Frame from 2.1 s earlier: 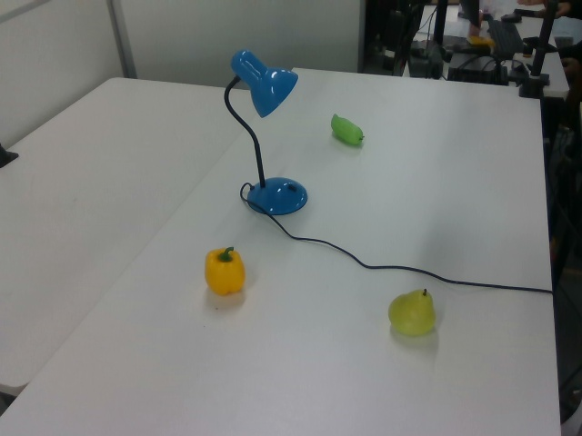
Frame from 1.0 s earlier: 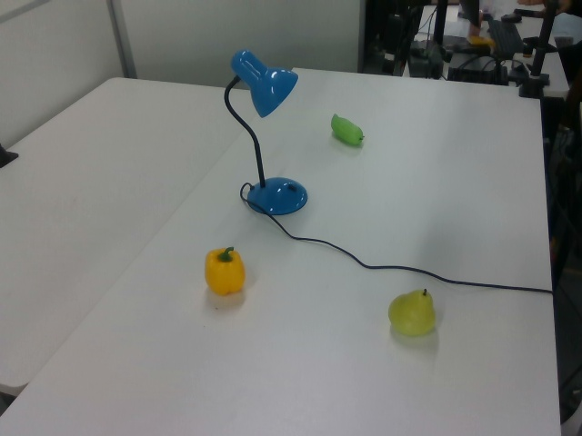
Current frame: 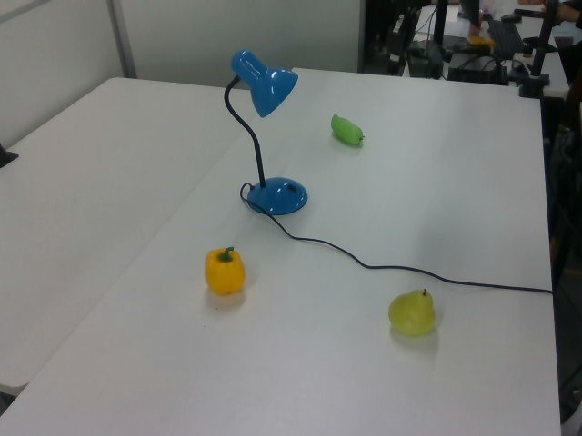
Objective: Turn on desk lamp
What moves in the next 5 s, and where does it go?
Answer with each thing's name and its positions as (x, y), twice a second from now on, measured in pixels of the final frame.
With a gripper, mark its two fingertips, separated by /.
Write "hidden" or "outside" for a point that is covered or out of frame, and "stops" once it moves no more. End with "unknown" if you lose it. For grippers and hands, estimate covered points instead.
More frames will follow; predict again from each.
gripper: (393, 72)/(393, 72) (392, 84)/(392, 84) (391, 115)/(391, 115) (368, 141)/(367, 141) (346, 151)/(345, 152) (326, 165)/(326, 165) (311, 172)/(311, 173) (298, 179)/(297, 179) (288, 183)/(287, 183) stops

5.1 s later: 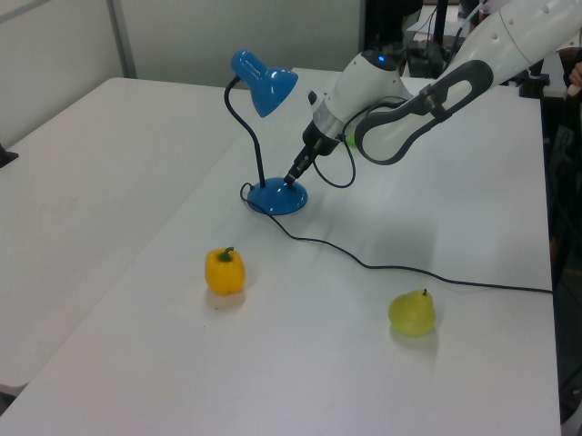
gripper: (288, 182)/(287, 182) (292, 185)/(292, 185) (293, 187)/(293, 187) (293, 187)/(293, 187) (292, 185)/(291, 185) (290, 184)/(290, 185) (290, 184)/(289, 185) (289, 185)/(289, 185) (287, 184)/(286, 185) (307, 192)/(307, 193) (374, 164)/(371, 172)

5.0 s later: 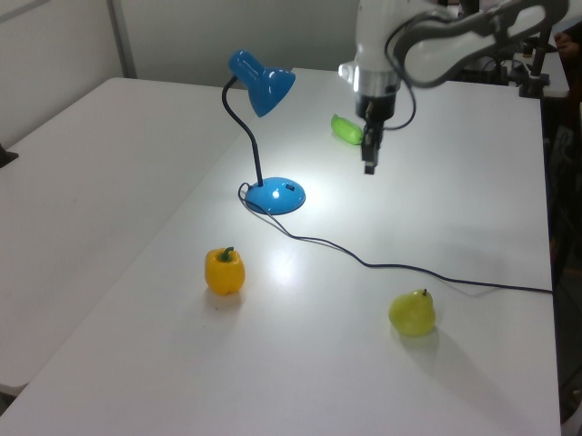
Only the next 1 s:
gripper: (369, 168)/(367, 175) (418, 110)/(412, 129) (430, 74)/(424, 91)

